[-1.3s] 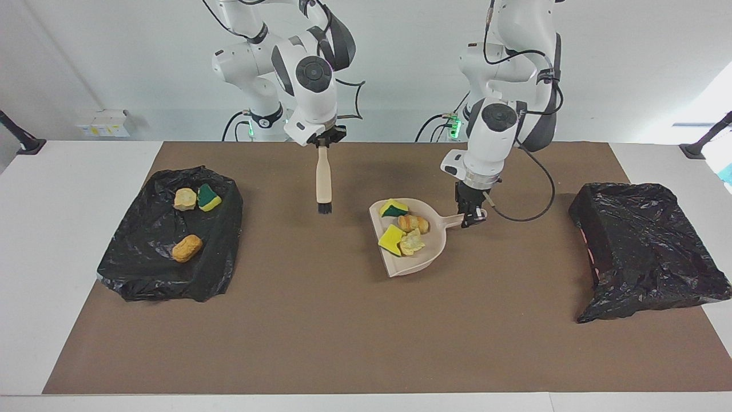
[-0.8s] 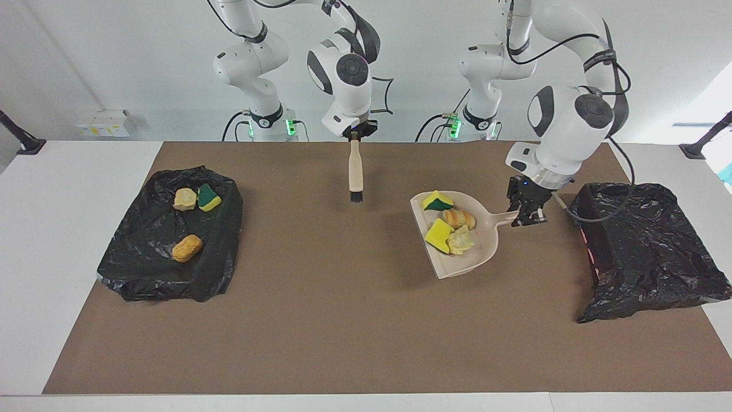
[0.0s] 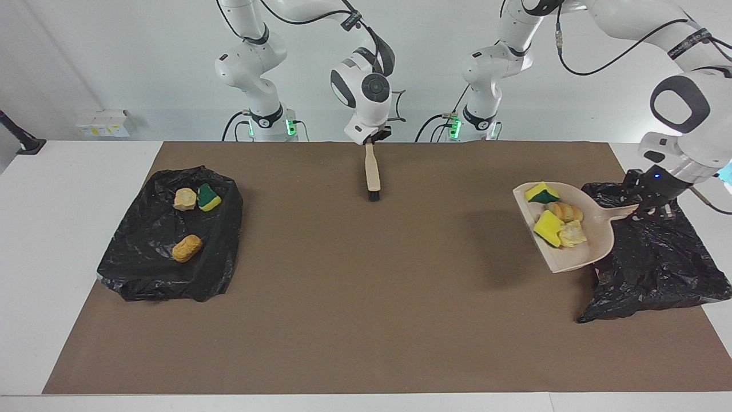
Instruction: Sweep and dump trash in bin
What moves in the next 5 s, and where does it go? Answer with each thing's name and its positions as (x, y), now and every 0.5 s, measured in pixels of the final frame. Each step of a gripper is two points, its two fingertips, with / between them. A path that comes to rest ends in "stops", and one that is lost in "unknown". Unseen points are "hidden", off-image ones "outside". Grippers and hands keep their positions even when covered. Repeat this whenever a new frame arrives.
beige dustpan: (567, 224) (643, 211) (678, 223) (692, 222) (704, 209) (689, 212) (627, 223) (558, 235) (495, 241) (443, 249) (411, 260)
yellow and green sponge: (542, 193) (614, 182) (641, 200) (633, 213) (620, 219) (620, 219) hidden (620, 219) stops
yellow sponge: (549, 228) (624, 214) (647, 232) (638, 242) (626, 243) stops
golden croissant: (565, 212) (639, 198) (668, 211) (660, 218) (647, 222) hidden (648, 223) stops
pale bread piece: (572, 233) (650, 216) (675, 231) (664, 238) (655, 241) hidden (658, 241) stops
robot's left gripper: (621, 210)/(627, 220) (703, 189)/(712, 198) outside outside outside outside (695, 180)/(706, 189) (601, 187)/(612, 195) (526, 188)/(537, 194) (463, 189)/(474, 194) (417, 208)/(428, 210)
robot's right gripper: (365, 143)/(372, 143) (366, 145)/(373, 144) (363, 146)/(376, 146) (368, 152)/(395, 147) (335, 183)/(363, 170) (286, 201)/(318, 186) (242, 181)/(278, 168) (171, 170)/(213, 165) (147, 149)/(190, 150) (137, 144)/(180, 145) (135, 144)/(177, 146)

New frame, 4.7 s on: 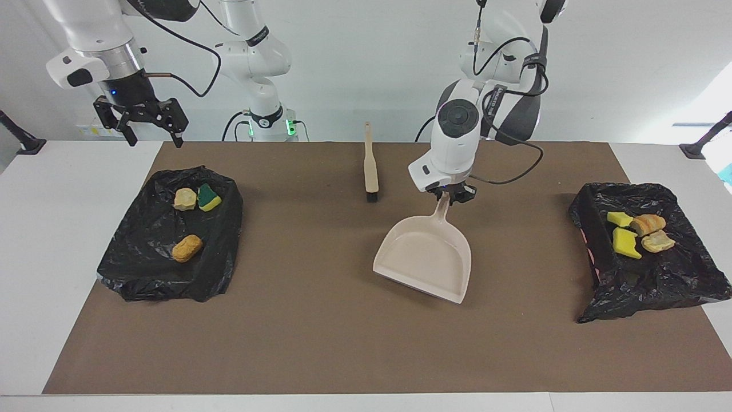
beige dustpan: (424, 255) (400, 264) (382, 263) (370, 263) stops
robot's left gripper: (441, 199)/(452, 203) (405, 210)/(416, 212) (381, 211)/(392, 212) (368, 216)/(379, 217) (376, 221)/(408, 220) (434, 237)/(468, 234) (502, 239)/(539, 239) (558, 207)/(597, 212) (527, 193)/(566, 197) (544, 176)/(584, 180) (554, 160)/(594, 164)
robot's right gripper: (135, 144)/(178, 145) (134, 144)/(177, 146) (144, 138)/(186, 139) (148, 138)/(190, 137) stops

